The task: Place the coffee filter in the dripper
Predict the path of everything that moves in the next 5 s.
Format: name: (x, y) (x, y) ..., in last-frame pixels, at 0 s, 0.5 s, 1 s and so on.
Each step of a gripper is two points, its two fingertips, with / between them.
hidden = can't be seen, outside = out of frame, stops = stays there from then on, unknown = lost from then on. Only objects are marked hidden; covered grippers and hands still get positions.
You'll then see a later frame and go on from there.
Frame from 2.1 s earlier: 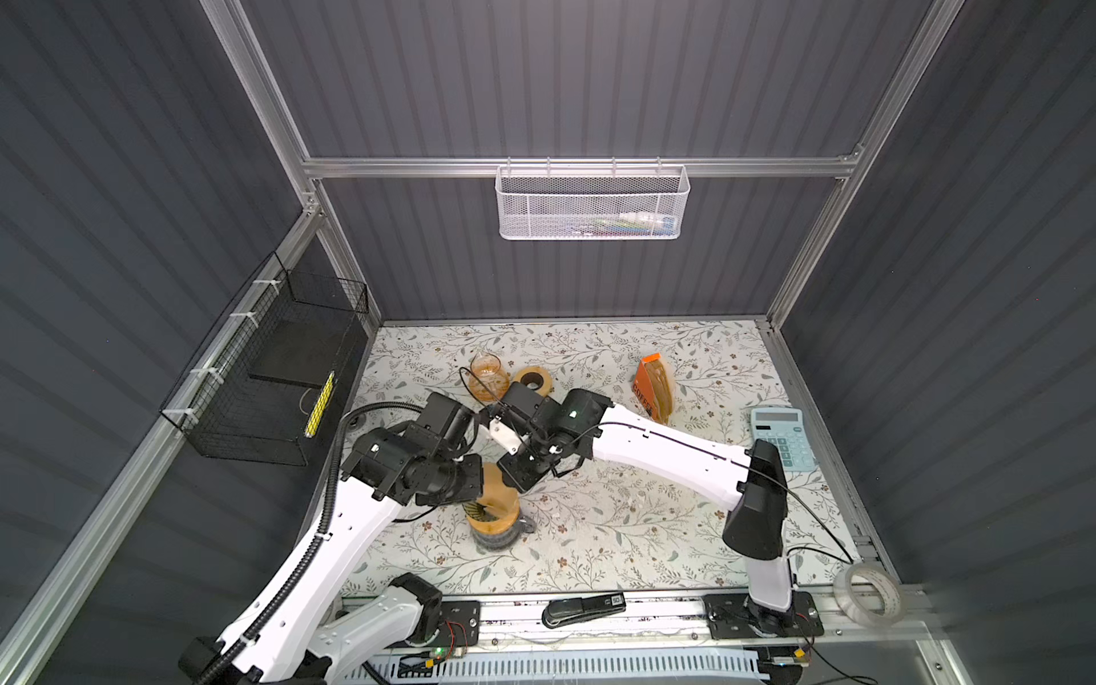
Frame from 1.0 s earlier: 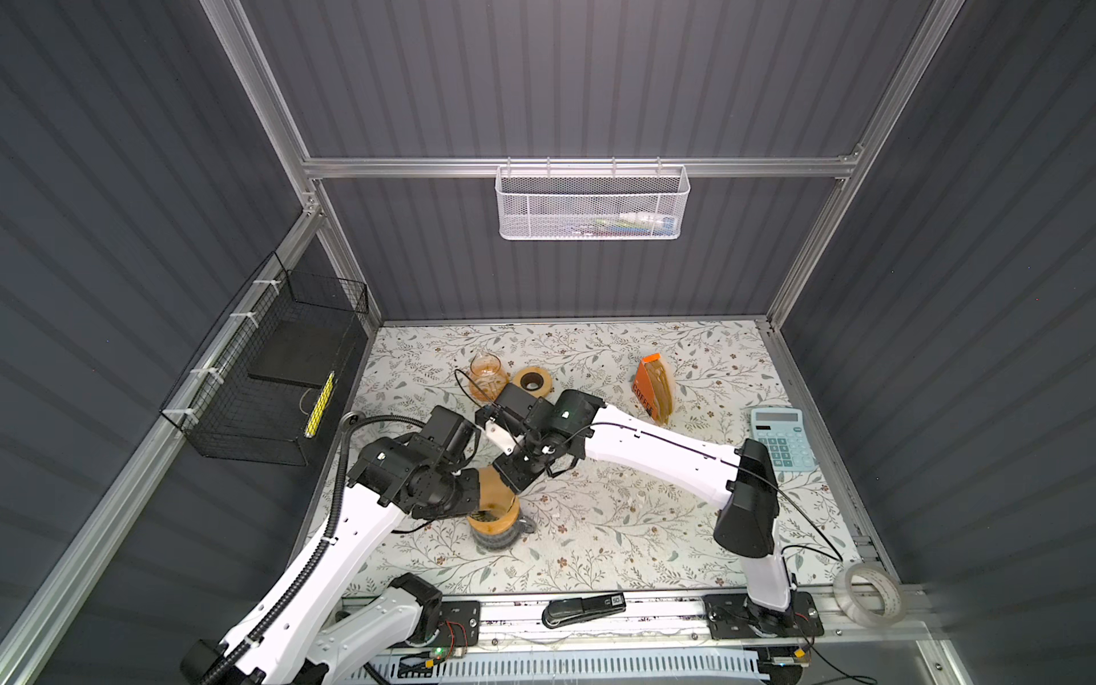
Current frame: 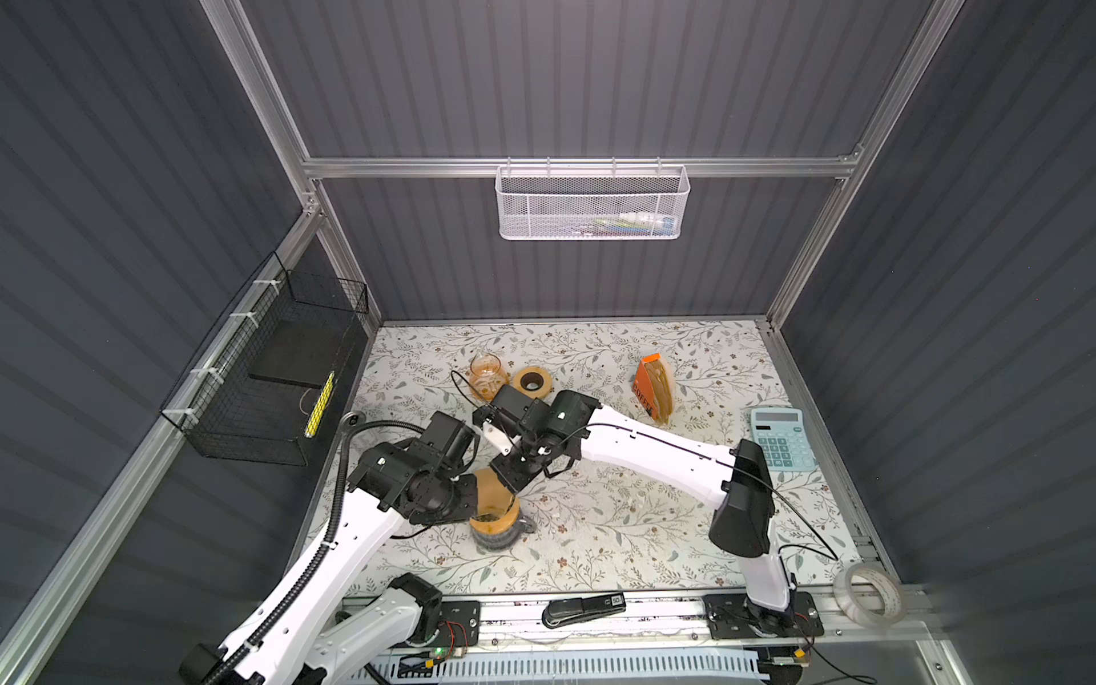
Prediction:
robot's left gripper: (458, 510)/(468, 509) (457, 510)/(469, 509) (457, 509)/(469, 507) (456, 497)/(469, 495) (466, 490)/(479, 489) (471, 505)/(483, 504) (471, 508)/(483, 506) (471, 508)/(482, 506) (469, 500)/(481, 499) (466, 491)/(478, 490) (464, 449)/(480, 447)
robot's right gripper: (502, 482)/(504, 480) (501, 484)/(504, 482) (501, 485)/(505, 481) (498, 484)/(507, 476) (502, 478)/(508, 472) (511, 488)/(515, 484) (509, 489)/(513, 485) (509, 489)/(513, 485) (509, 489)/(514, 484) (509, 482)/(515, 477) (509, 430)/(518, 424)

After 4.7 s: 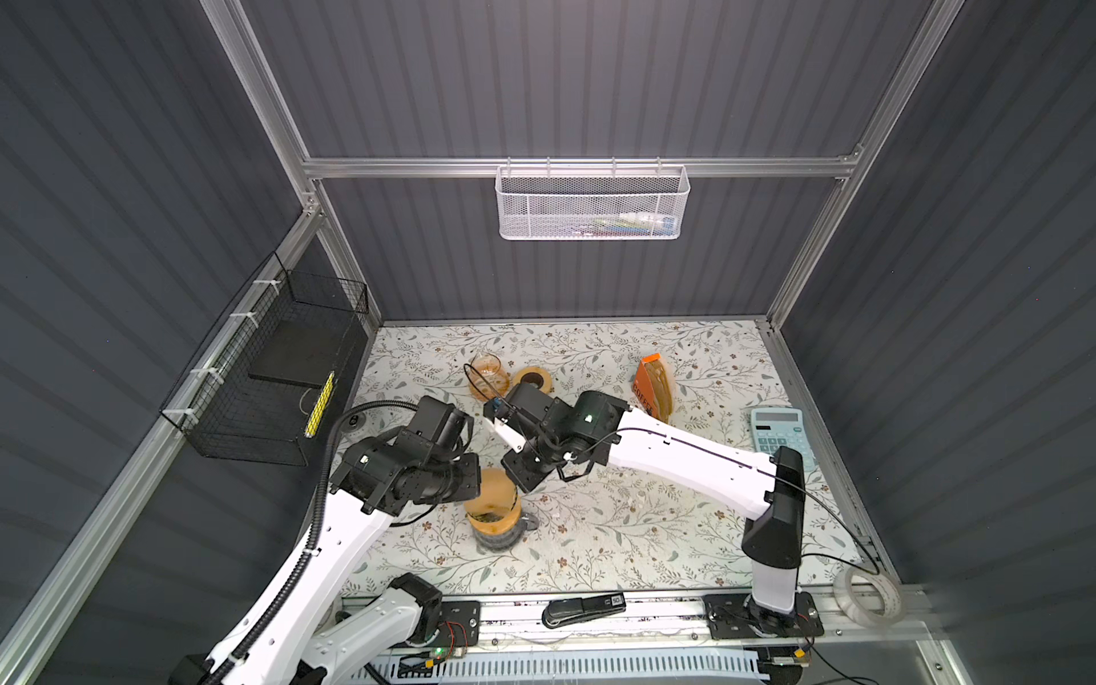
robot's left gripper: (465, 483)/(478, 481) (457, 427)/(473, 423) (428, 395)/(442, 388) (437, 386)/(452, 375) (452, 393)/(470, 383) (478, 405)/(497, 399) (483, 400)/(500, 395) (485, 395)/(497, 392) (481, 396)/(491, 393) (483, 397)/(487, 395) (477, 391)/(482, 390)
robot's right gripper: (509, 476)/(516, 469) (511, 394)/(520, 389) (502, 389)/(513, 385) (491, 381)/(505, 376) (498, 381)/(514, 375) (536, 342)/(552, 339) (546, 350)/(562, 348) stops

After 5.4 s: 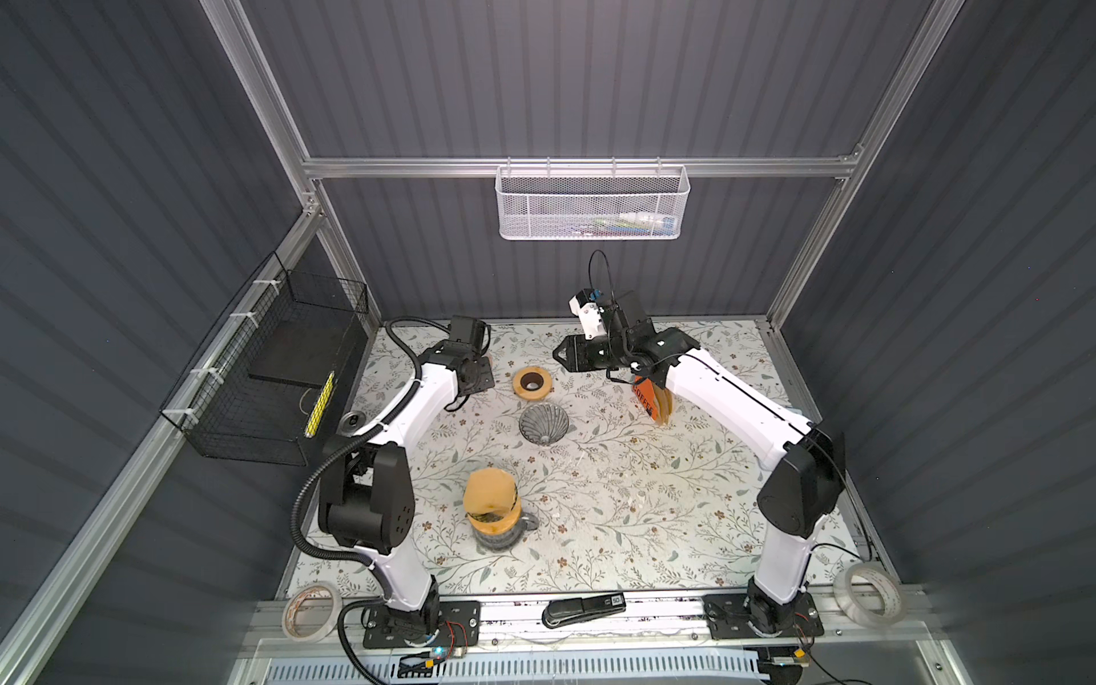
orange glass pitcher: hidden (476, 365) (500, 365) (551, 387) (606, 430) (635, 480) (633, 498) (629, 511) stops
robot's left gripper: (470, 381)/(475, 380) (468, 385)/(474, 384) (489, 393)/(495, 394) (532, 414)/(537, 416) (581, 451)/(587, 454) (614, 495)/(618, 499) (620, 516)/(625, 521) (612, 524)/(616, 529) (606, 527)/(611, 532) (605, 526)/(612, 533) (597, 521)/(611, 533)
robot's right gripper: (553, 355)/(568, 354) (557, 358)/(571, 357) (566, 361)/(580, 359) (597, 385)/(612, 382) (657, 413)/(676, 412) (686, 422)/(706, 423) (692, 418)/(710, 421) (688, 419)/(706, 423) (682, 421)/(698, 425) stops

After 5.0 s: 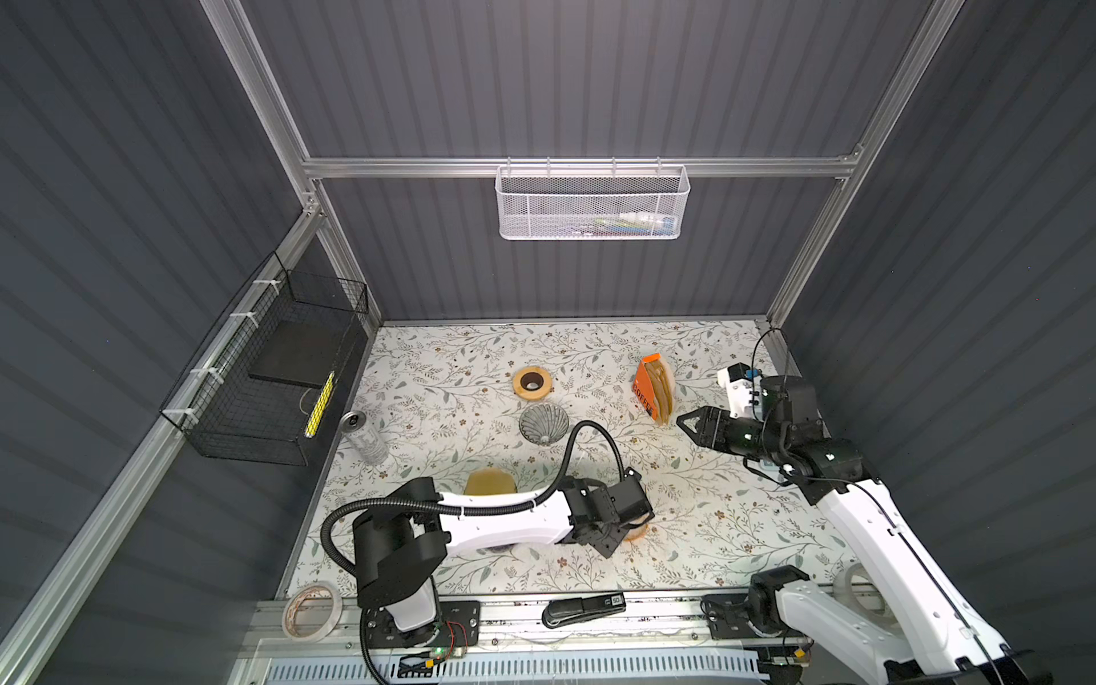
robot's left gripper: (597, 521)/(610, 533) (593, 513)/(609, 526) (602, 471)/(621, 486) (546, 380)/(569, 384) (511, 358)/(528, 354) (495, 358)/(514, 353) (501, 378)/(518, 375) (506, 386)/(524, 384) stops
robot's right gripper: (678, 420)/(695, 425) (677, 419)/(694, 424) (671, 411)/(686, 414) (656, 393)/(674, 394) (642, 366)/(661, 366) (637, 364)/(655, 367) (633, 371)/(651, 372) stops

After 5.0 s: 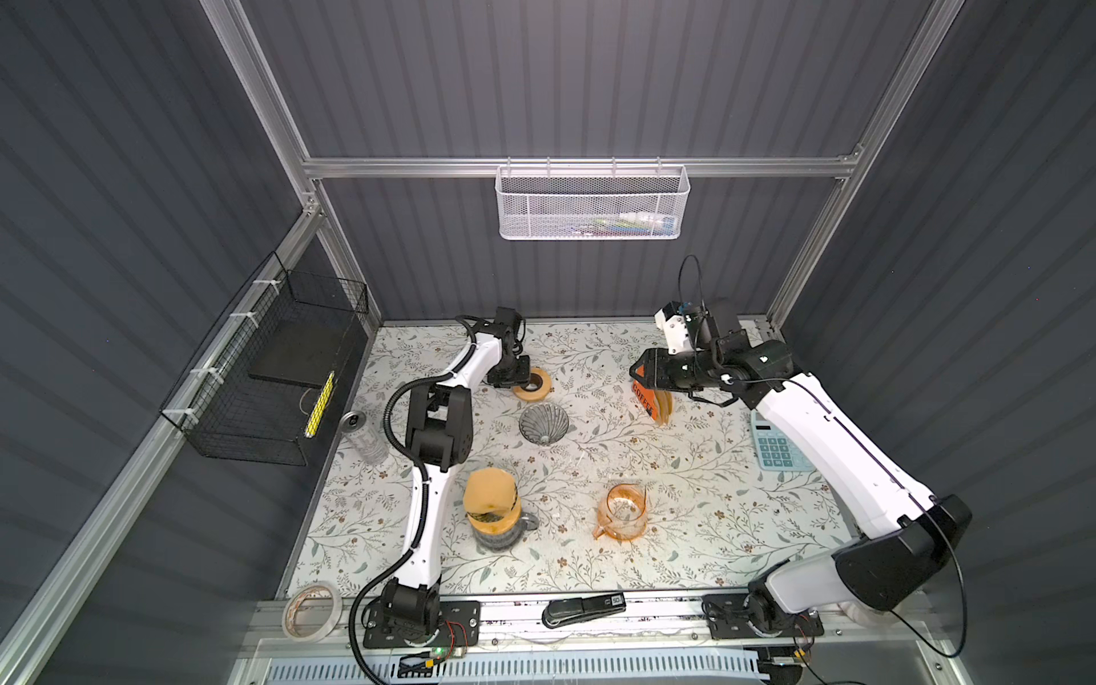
wooden dripper ring: (531, 384) (531, 384) (531, 382) (528, 366) (536, 365) (555, 378) (605, 450) (635, 481) (633, 490) stops
robot's left gripper: (510, 385)/(525, 383) (515, 384)/(525, 383) (514, 383)/(524, 382) (509, 368)/(520, 367) (512, 363)/(524, 362) (534, 378)/(547, 379) (582, 444)/(595, 447) (612, 473)/(625, 477) (607, 479)/(620, 483) (605, 485)/(618, 489) (604, 489)/(617, 493)
robot's right gripper: (630, 372)/(649, 374) (630, 373)/(649, 375) (630, 373)/(649, 375) (631, 372)/(650, 374) (640, 372)/(658, 373) (660, 386)/(680, 387) (676, 397)/(695, 400) (681, 394)/(700, 398) (677, 399)/(695, 403) stops

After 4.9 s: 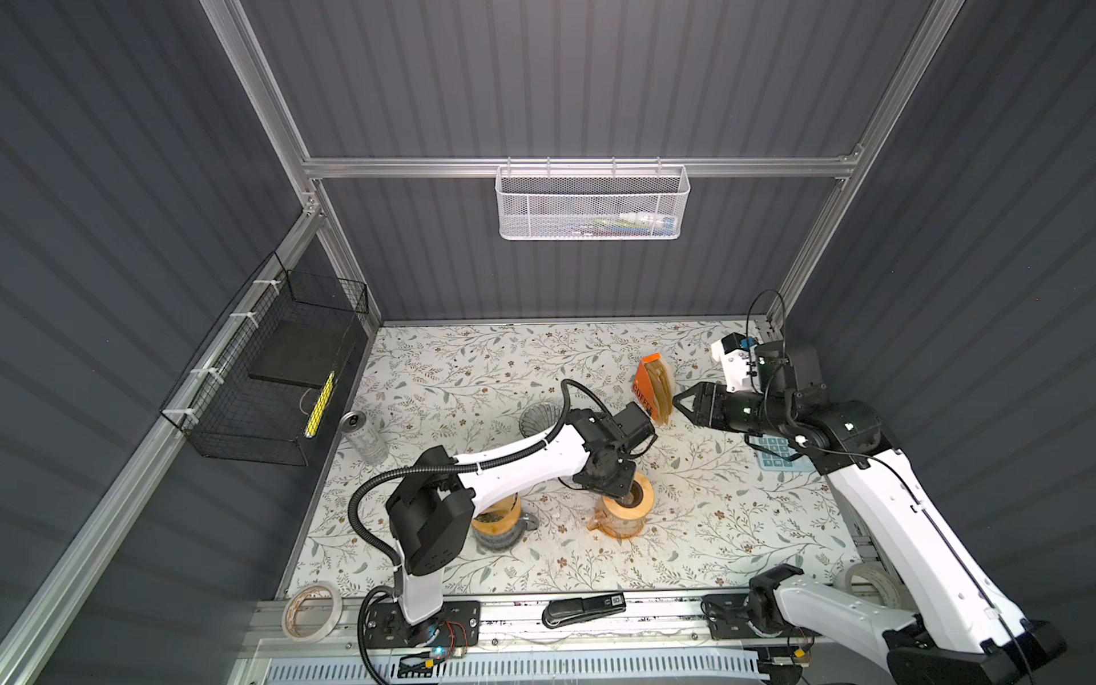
robot's left gripper: (605, 488)/(618, 492) (603, 489)/(616, 493) (602, 489)/(617, 494) (599, 486)/(618, 491) (593, 475)/(612, 480) (573, 445)/(592, 448) (509, 410)/(528, 406) (501, 396)/(519, 391) (499, 398)/(517, 393) stops
robot's right gripper: (674, 401)/(692, 404) (673, 400)/(691, 404) (673, 400)/(691, 404) (672, 401)/(690, 405) (670, 400)/(688, 405) (652, 404)/(669, 408) (602, 408)/(619, 409) (563, 416)/(580, 415) (557, 421)/(573, 420) (552, 422)/(565, 421) (554, 422)/(562, 421)

